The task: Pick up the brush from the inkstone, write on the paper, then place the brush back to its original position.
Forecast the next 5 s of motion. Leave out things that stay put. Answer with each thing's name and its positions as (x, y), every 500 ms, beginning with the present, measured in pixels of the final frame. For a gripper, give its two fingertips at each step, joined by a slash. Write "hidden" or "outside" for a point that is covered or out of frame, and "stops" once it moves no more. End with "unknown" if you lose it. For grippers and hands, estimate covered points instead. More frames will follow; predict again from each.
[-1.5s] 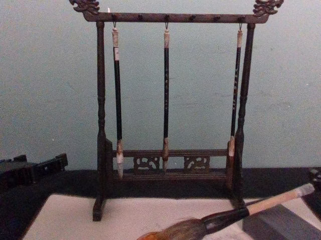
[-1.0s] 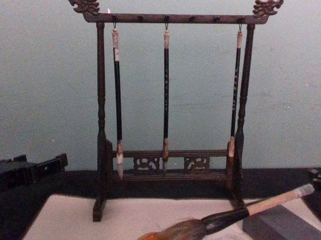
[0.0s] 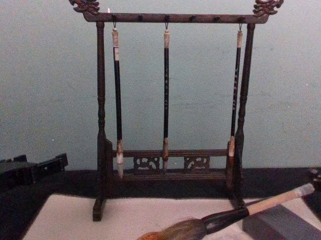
robot's right gripper: (312, 170)/outside (314, 167)/outside outside outside outside outside outside (318, 173)/outside (305, 174)/(315, 204) (299, 176)/(309, 205) (295, 176)/(304, 206)

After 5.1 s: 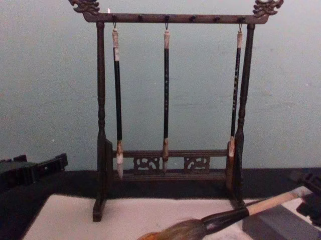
large calligraphy brush with light wooden handle: (228, 217) (228, 217) (228, 217) (228, 217) (228, 217) (228, 219) (229, 219) (233, 215) (230, 209) (226, 203) (220, 204)
robot's right gripper: (294, 176)/(303, 205) (294, 173)/(303, 202) (294, 172)/(303, 201) (294, 172)/(303, 201) (294, 176)/(300, 197) (298, 184)/(300, 191) (298, 185)/(300, 191) (302, 179)/(304, 185) (310, 152)/(311, 158) (294, 126)/(296, 131) (253, 129)/(257, 130)

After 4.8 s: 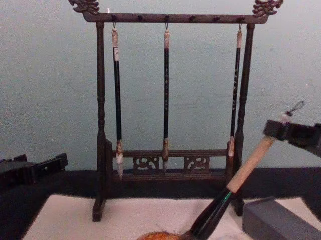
large calligraphy brush with light wooden handle: (224, 199) (213, 210) (202, 222) (196, 230) (207, 219) (204, 207) (170, 215) (160, 235) (181, 235) (175, 230) (169, 225)
robot's right gripper: (271, 125)/(275, 128) (232, 133)/(237, 133) (201, 149)/(207, 146) (209, 154)/(214, 152) (230, 140)/(235, 138) (231, 119)/(236, 119) (199, 122)/(204, 121) (182, 143)/(188, 141) (206, 151)/(211, 150) (238, 139)/(242, 139) (244, 109)/(248, 109)

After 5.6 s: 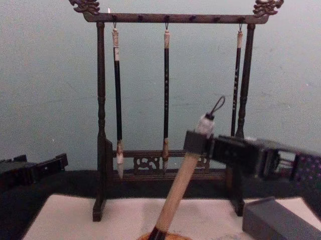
large calligraphy brush with light wooden handle: (161, 229) (185, 239) (215, 223) (198, 193) (164, 232) (189, 239) (200, 216) (211, 192) (221, 174) (226, 180) (226, 192)
robot's right gripper: (191, 135)/(196, 134) (207, 158)/(211, 157) (247, 138)/(251, 138) (238, 101)/(241, 102) (198, 137)/(202, 136) (216, 159)/(220, 158) (252, 153)/(255, 152) (269, 121)/(272, 122) (269, 94)/(273, 97) (279, 113)/(282, 117) (277, 132)/(280, 136)

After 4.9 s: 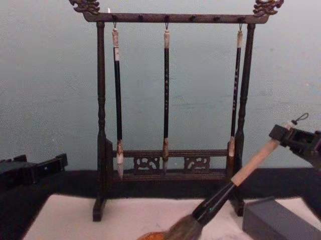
large calligraphy brush with light wooden handle: (226, 191) (227, 195) (228, 199) (230, 203) (231, 206) (233, 208) (232, 209) (231, 209) (230, 210) (232, 214) (236, 219)
robot's right gripper: (277, 130)/(280, 134) (278, 139)/(281, 143) (281, 143)/(284, 148) (283, 150)/(286, 154) (286, 155)/(289, 159) (288, 159)/(291, 164) (288, 163)/(291, 168) (288, 164)/(291, 168) (287, 162)/(291, 169) (285, 157)/(296, 176) (287, 165)/(307, 188)

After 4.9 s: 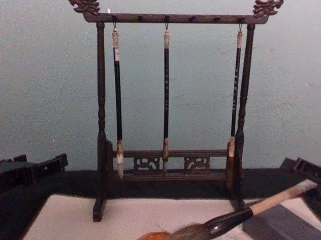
robot's right gripper: (287, 162)/(306, 186) (289, 169)/(311, 191) (294, 176)/(318, 198) (302, 180)/outside (317, 175)/outside (309, 158)/outside (281, 163)/(319, 144) (256, 179)/(293, 152) (248, 191)/(285, 161) stops

